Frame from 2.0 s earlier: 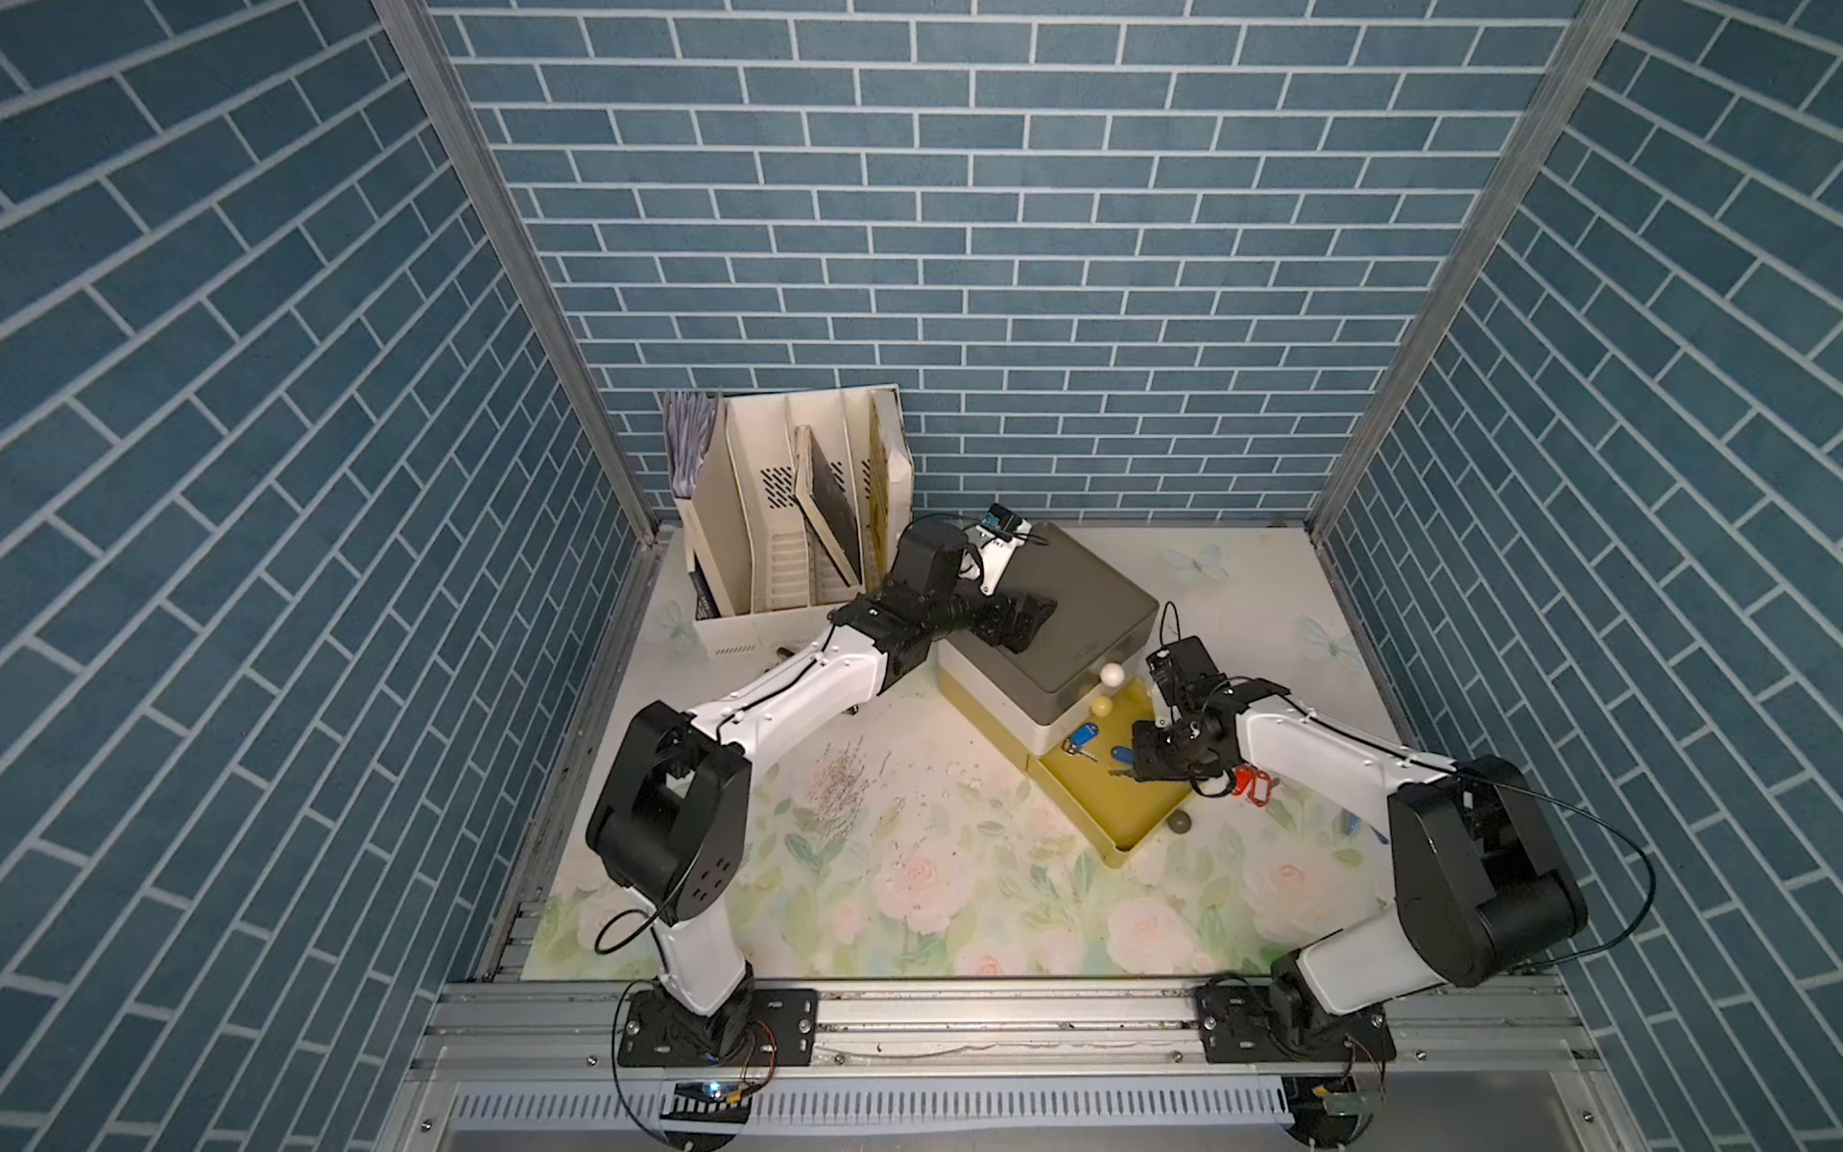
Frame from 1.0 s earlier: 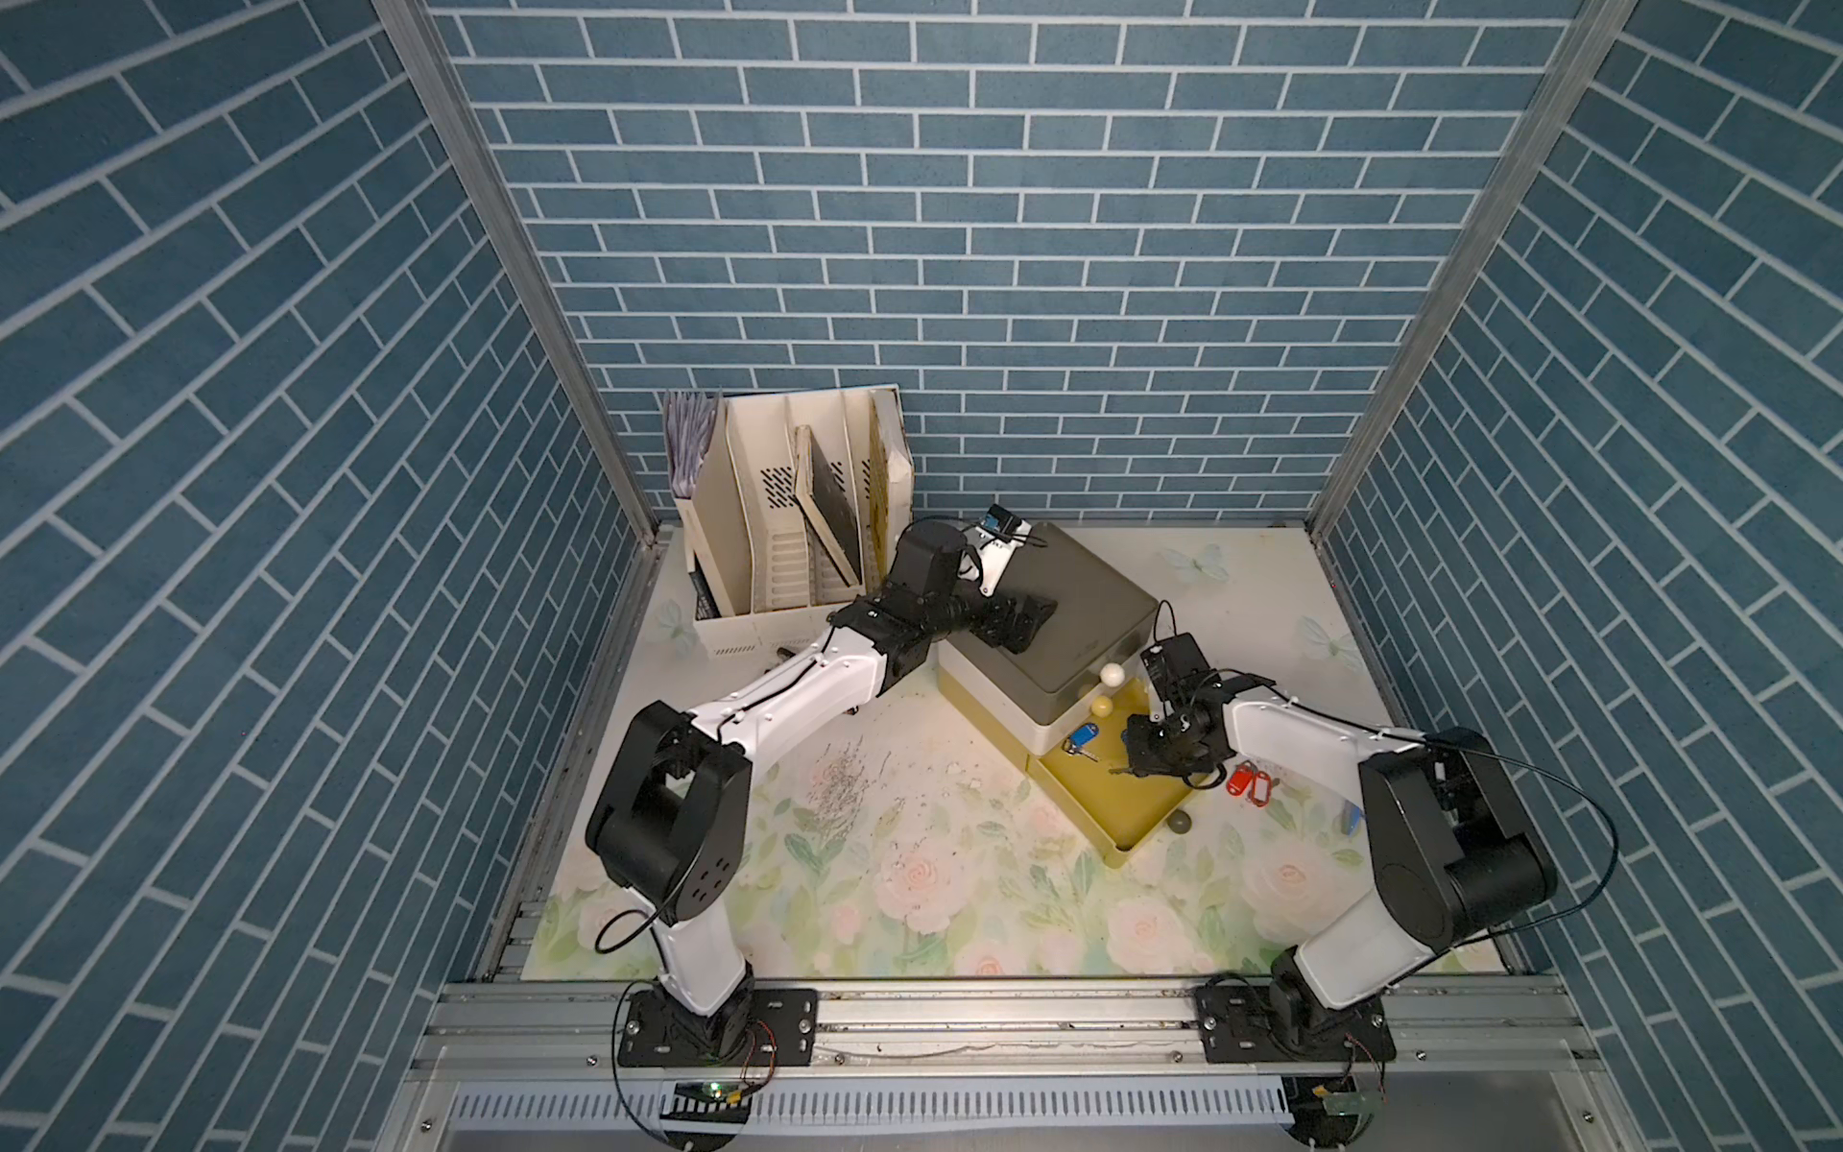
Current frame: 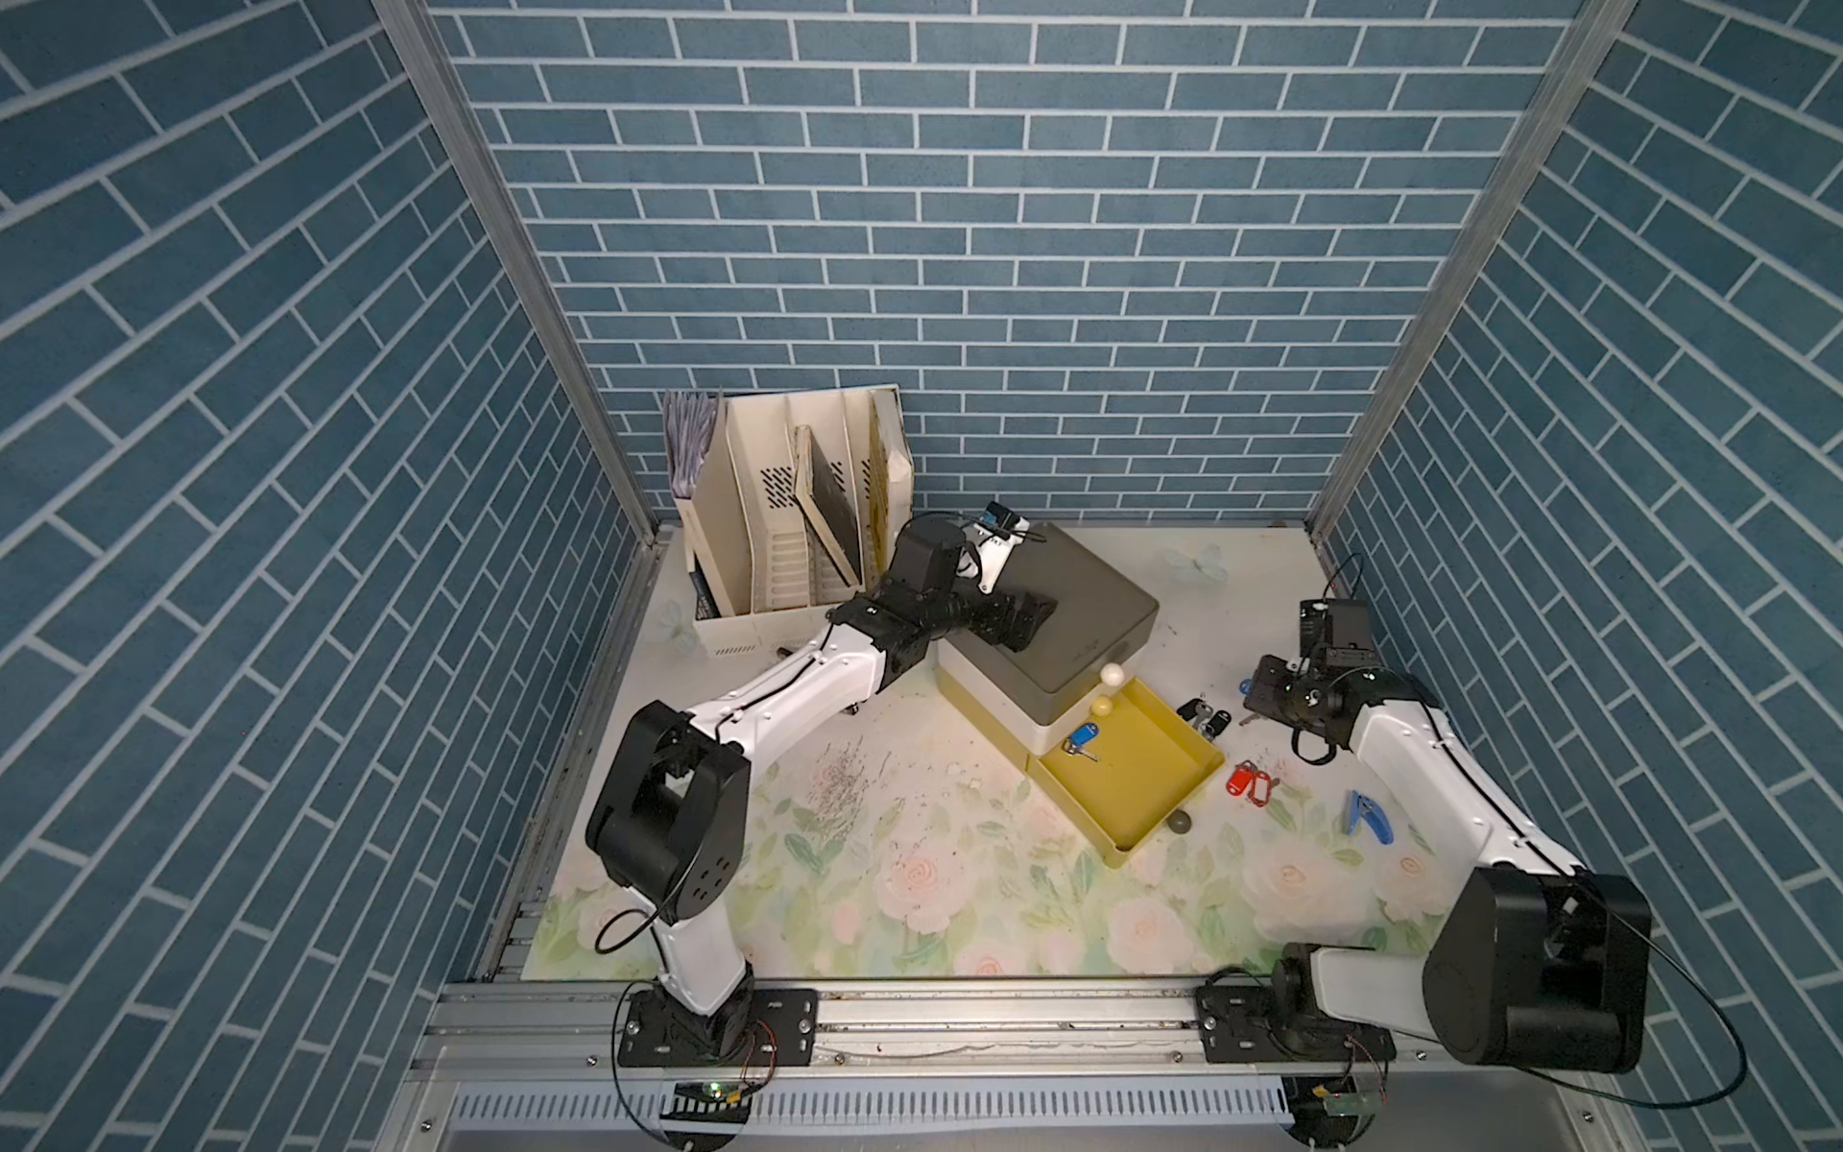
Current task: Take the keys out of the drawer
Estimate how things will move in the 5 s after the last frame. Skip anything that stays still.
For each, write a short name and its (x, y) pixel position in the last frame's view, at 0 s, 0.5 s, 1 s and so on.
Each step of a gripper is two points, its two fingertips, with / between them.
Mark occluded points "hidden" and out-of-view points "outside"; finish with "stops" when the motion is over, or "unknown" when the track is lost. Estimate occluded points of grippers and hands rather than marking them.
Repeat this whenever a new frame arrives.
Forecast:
key with blue tag: (1253, 700) hidden hidden hidden (1264, 740) hidden hidden (1264, 740) hidden hidden hidden
key with blue tag: (1080, 740) (1080, 740) (1080, 740) (1080, 740) (1080, 740) (1088, 740) (1088, 740) (1086, 743) (1109, 773) (1120, 783) (1120, 783)
right gripper: (1247, 706)/(1253, 688) (1199, 713)/(1202, 693) (1150, 722)/(1151, 700) (1094, 740)/(1100, 726) (1086, 752)/(1094, 737) (1114, 775)/(1120, 752) (1106, 743)/(1112, 729) (1094, 737)/(1100, 726) (1120, 768)/(1124, 754) (1111, 761)/(1119, 737) (1100, 786)/(1106, 757)

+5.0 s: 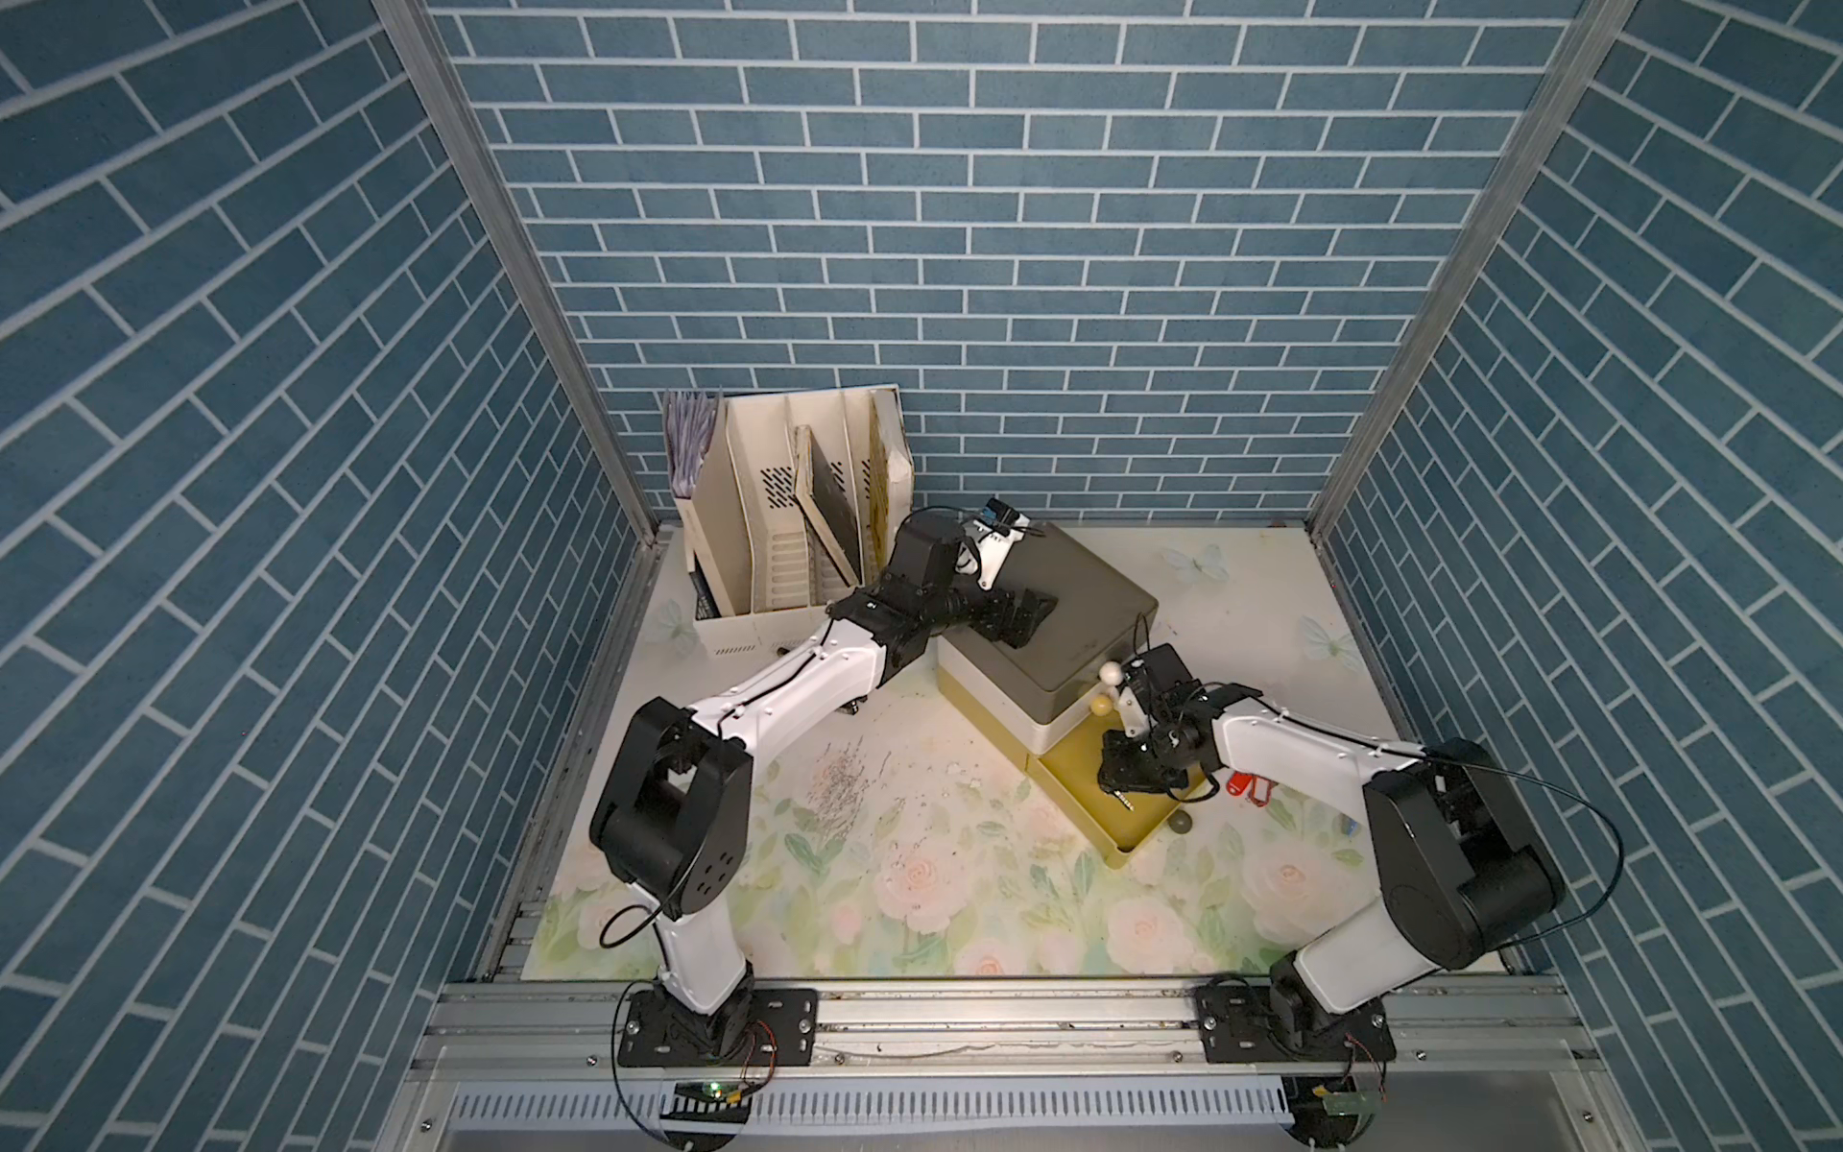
key with blue tag: (1120, 783) (1130, 764) (1200, 696) (1264, 729) hidden hidden hidden hidden hidden hidden (1270, 732)
yellow drawer: (1117, 763) (1117, 763) (1117, 763) (1117, 763) (1117, 763) (1111, 756) (1103, 747) (1094, 737) (1061, 708) (1045, 694) (1045, 694)
left gripper: (1022, 645)/(1057, 602) (1022, 645)/(1056, 602) (1022, 645)/(1054, 602) (1023, 645)/(1054, 602) (1025, 643)/(1056, 599) (1026, 641)/(1058, 598) (1027, 640)/(1059, 597) (1028, 639)/(1060, 596) (1011, 648)/(1041, 604) (951, 678)/(967, 627) (845, 707)/(831, 647)
right gripper: (1100, 786)/(1106, 757) (1119, 764)/(1120, 749) (1186, 704)/(1192, 687) (1237, 735)/(1246, 718) (1216, 754)/(1225, 739) (1201, 766)/(1209, 753) (1186, 778)/(1195, 765) (1172, 789)/(1181, 778) (1129, 730)/(1135, 719) (1135, 723)/(1144, 707) (1251, 716)/(1260, 679)

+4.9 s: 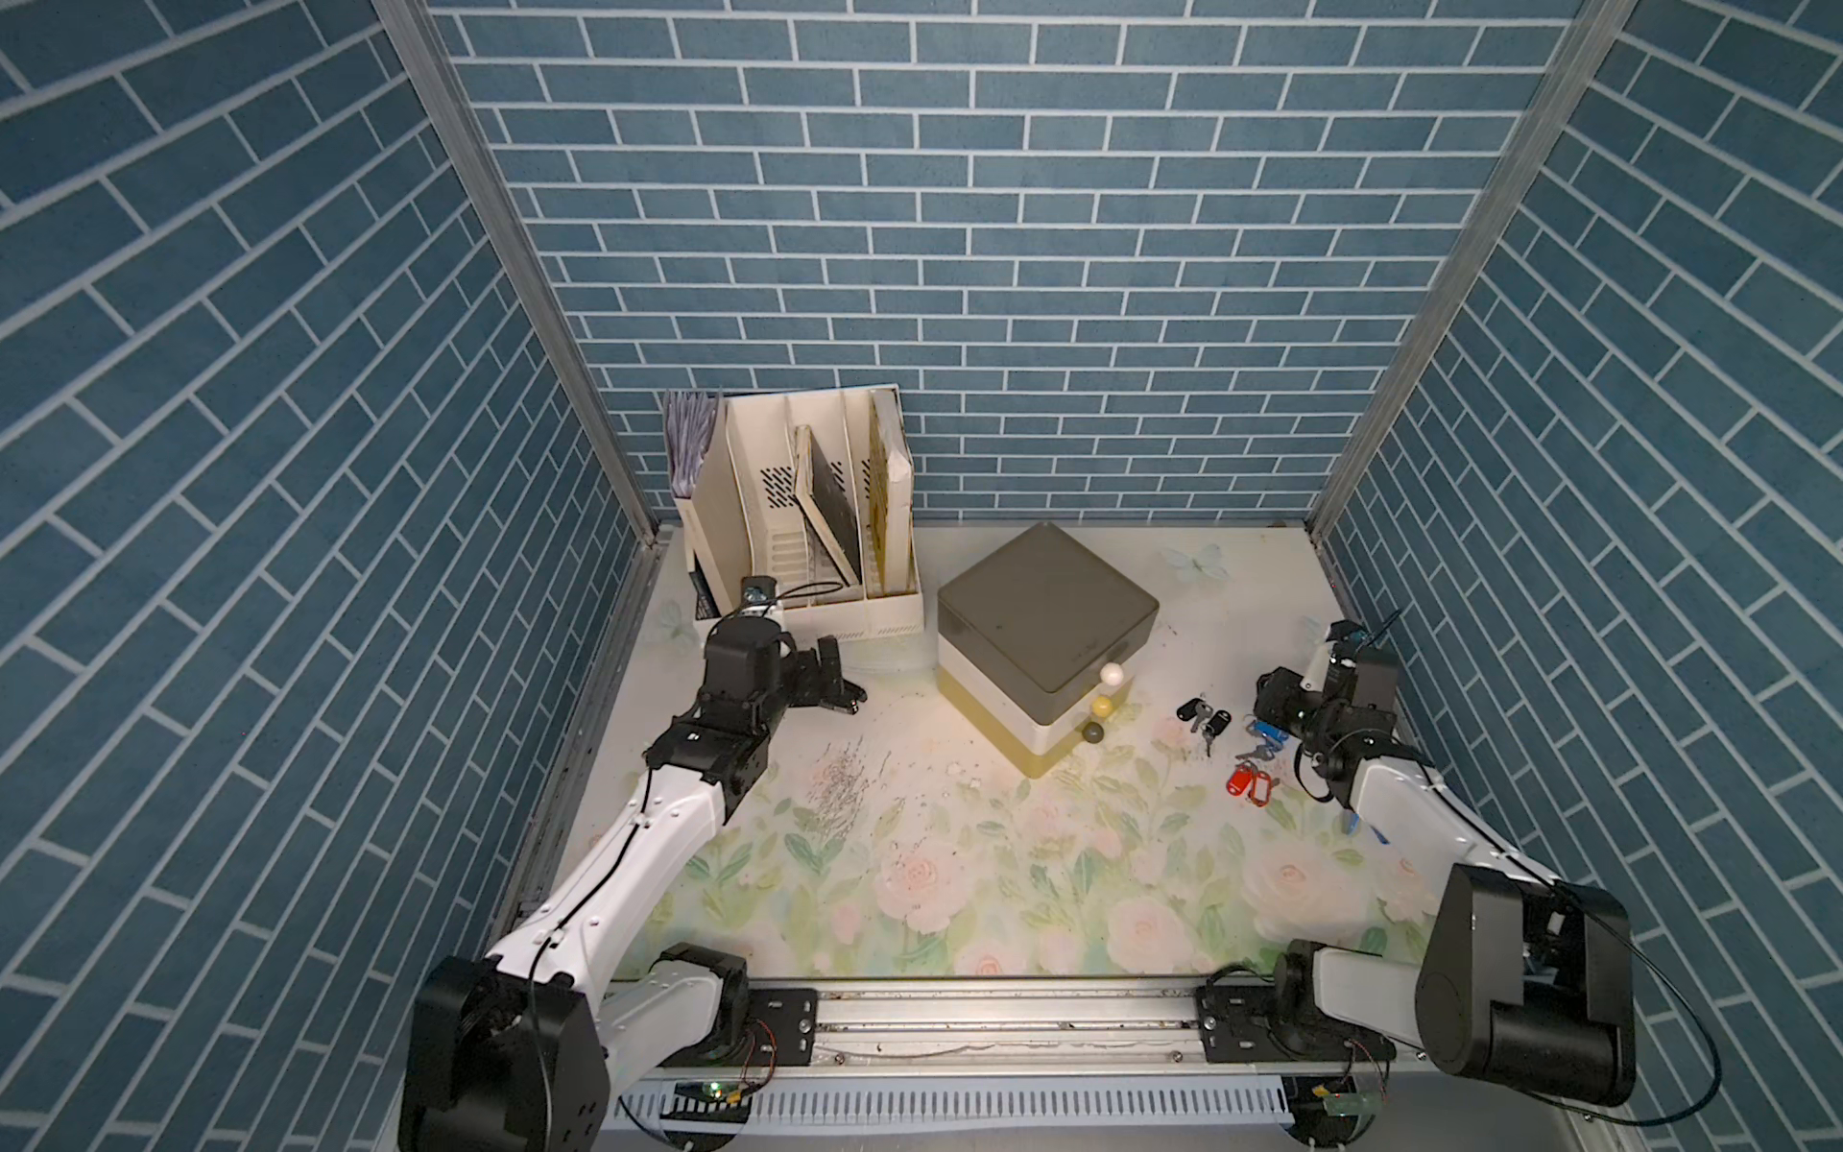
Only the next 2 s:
left gripper: (852, 706)/(838, 645) (813, 712)/(805, 655) (812, 737)/(809, 688) (798, 726)/(795, 677) (798, 726)/(795, 677)
right gripper: (1253, 711)/(1261, 680) (1246, 736)/(1255, 676) (1238, 746)/(1241, 671) (1204, 734)/(1204, 674) (1204, 734)/(1204, 674)

